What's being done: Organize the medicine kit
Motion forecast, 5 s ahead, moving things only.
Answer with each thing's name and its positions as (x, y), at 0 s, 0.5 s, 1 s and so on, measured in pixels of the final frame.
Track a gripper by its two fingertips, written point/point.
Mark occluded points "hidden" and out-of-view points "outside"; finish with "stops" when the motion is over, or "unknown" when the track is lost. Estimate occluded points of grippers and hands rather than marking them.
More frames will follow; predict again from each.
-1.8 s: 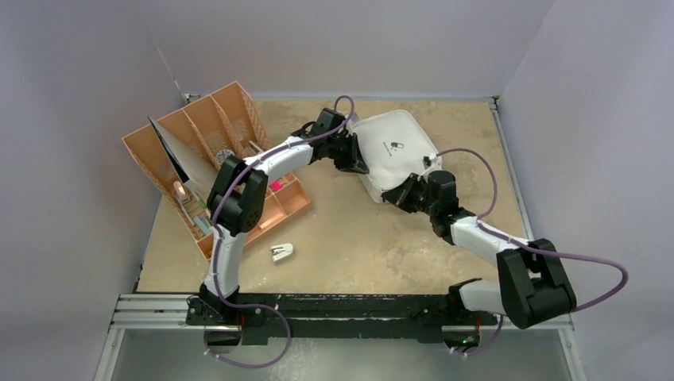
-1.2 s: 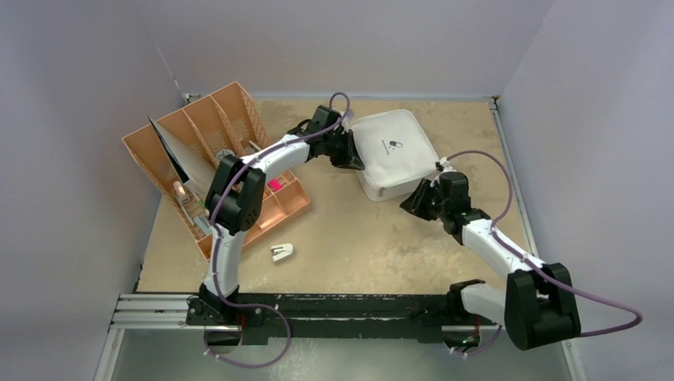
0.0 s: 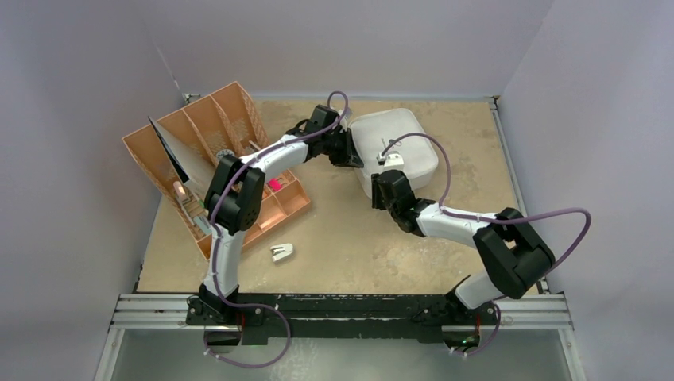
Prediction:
robot's right gripper: (374, 192)/(384, 191) (383, 192)/(383, 192) (401, 189)/(401, 189) (371, 193)/(381, 192) (364, 189)/(378, 187) (372, 186)/(373, 186) (377, 190)/(377, 190) (380, 189)/(380, 189) (386, 189)/(386, 189) (389, 189)/(393, 189) (367, 187)/(383, 184)

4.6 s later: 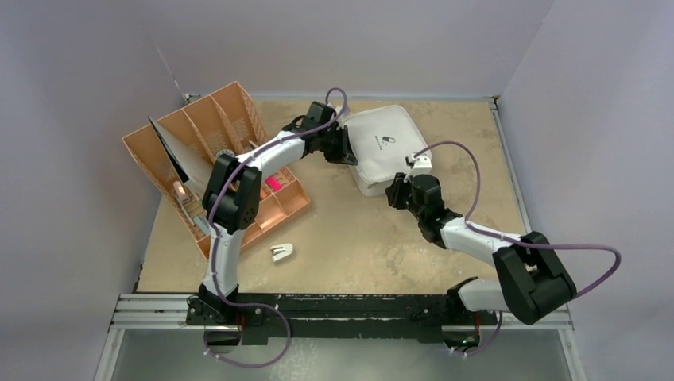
robot's right gripper: (386, 189)/(393, 188) (366, 187)/(383, 185) (364, 187)/(381, 185) (371, 181)/(372, 181) (373, 184)/(373, 184) (389, 187)/(389, 187) (384, 191)/(390, 191) (361, 183)/(378, 179) (373, 179)/(373, 179) (380, 182)/(380, 182) (398, 182)/(398, 182)

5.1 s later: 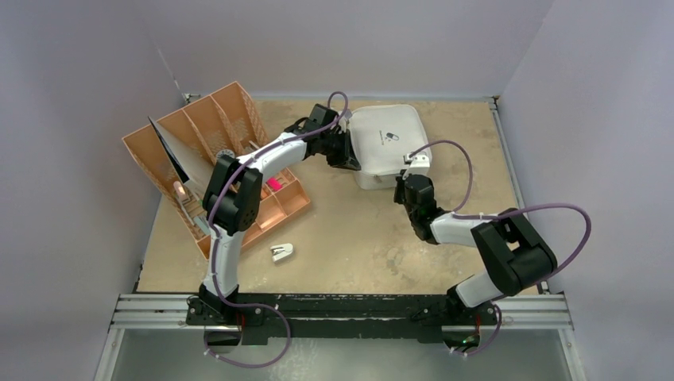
robot's right gripper: (398, 181)/(398, 181) (374, 180)/(387, 178) (364, 177)/(381, 177) (371, 177)/(381, 178) (375, 177)/(378, 177) (382, 177)/(385, 177) (405, 178)/(405, 178) (394, 176)/(401, 176) (373, 189)/(389, 185) (370, 182)/(379, 180) (374, 179)/(383, 177)

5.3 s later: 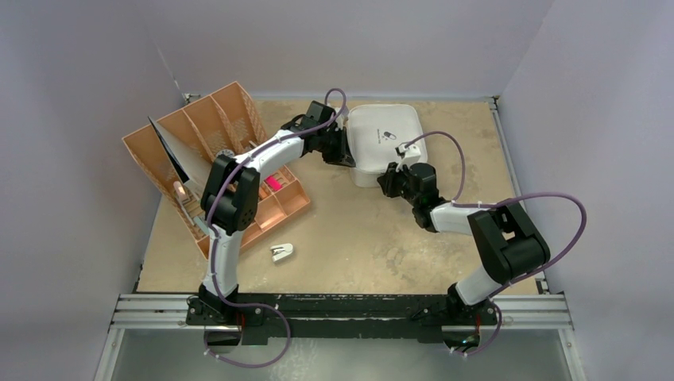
white zippered medicine case: (386, 145) (386, 145) (381, 145) (376, 146) (370, 154) (372, 153) (374, 151) (376, 146) (378, 141) stops
robot's left gripper: (352, 165)/(353, 165) (352, 165)/(353, 165) (351, 164)/(352, 164) (337, 150)/(345, 149) (336, 166)/(347, 164) (341, 167)/(353, 164) (341, 164)/(352, 163) (342, 160)/(351, 158) (319, 159)/(334, 156) (342, 162)/(356, 158) (347, 166)/(360, 161)
robot's right gripper: (379, 177)/(382, 176) (389, 176)/(389, 176) (405, 175)/(405, 175) (374, 182)/(374, 182) (356, 189)/(356, 189) (359, 188)/(359, 188) (376, 192)/(376, 192) (388, 190)/(388, 190) (373, 180)/(373, 180) (366, 178)/(366, 178) (367, 177)/(367, 177)

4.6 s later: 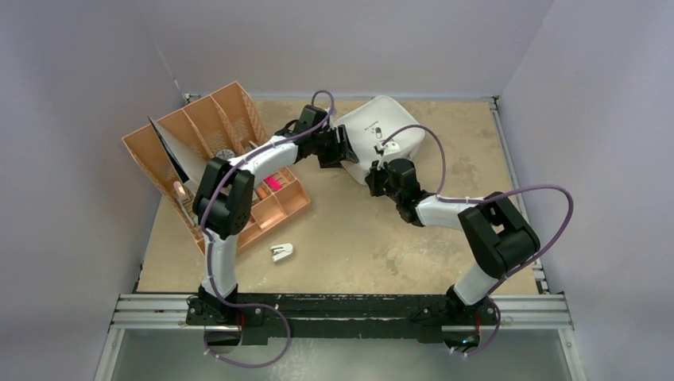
robot's left gripper: (344, 165)/(357, 160) (348, 166)/(361, 160) (353, 166)/(365, 161) (353, 164)/(366, 158) (357, 166)/(359, 165) (358, 164)/(359, 164) (351, 161)/(352, 161) (343, 154)/(345, 154) (333, 143)/(338, 143) (330, 146)/(339, 144) (337, 167)/(350, 162)
robot's right gripper: (366, 178)/(366, 178) (367, 177)/(367, 177) (367, 178)/(367, 178) (367, 178)/(367, 178) (370, 180)/(370, 180) (380, 180)/(380, 180) (400, 178)/(400, 178) (410, 178)/(410, 178) (405, 178)/(405, 178) (379, 185)/(379, 185) (367, 188)/(367, 188)

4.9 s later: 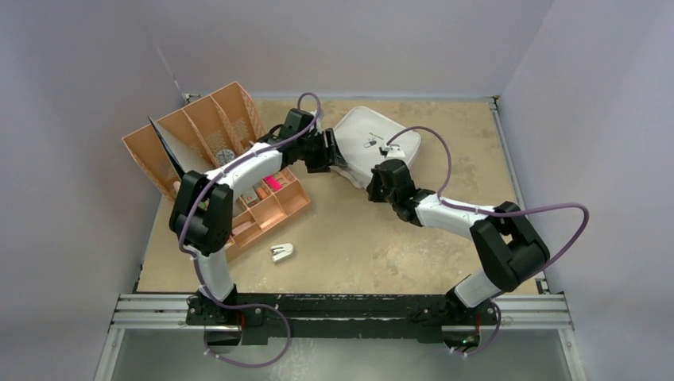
robot's left gripper: (332, 168)/(346, 164) (349, 174)/(362, 169) (359, 165)/(360, 164) (354, 164)/(355, 163) (348, 160)/(350, 160) (337, 153)/(341, 153) (323, 150)/(337, 149) (338, 170)/(352, 169) (343, 172)/(345, 172) (349, 169)/(350, 170) (348, 164)/(349, 165)
robot's right gripper: (368, 188)/(368, 188) (368, 188)/(368, 188) (368, 189)/(368, 189) (377, 194)/(377, 194) (389, 190)/(389, 190) (390, 187)/(390, 187) (386, 187)/(386, 187) (386, 186)/(386, 186) (390, 186)/(390, 186) (411, 179)/(411, 179) (413, 175)/(413, 175)

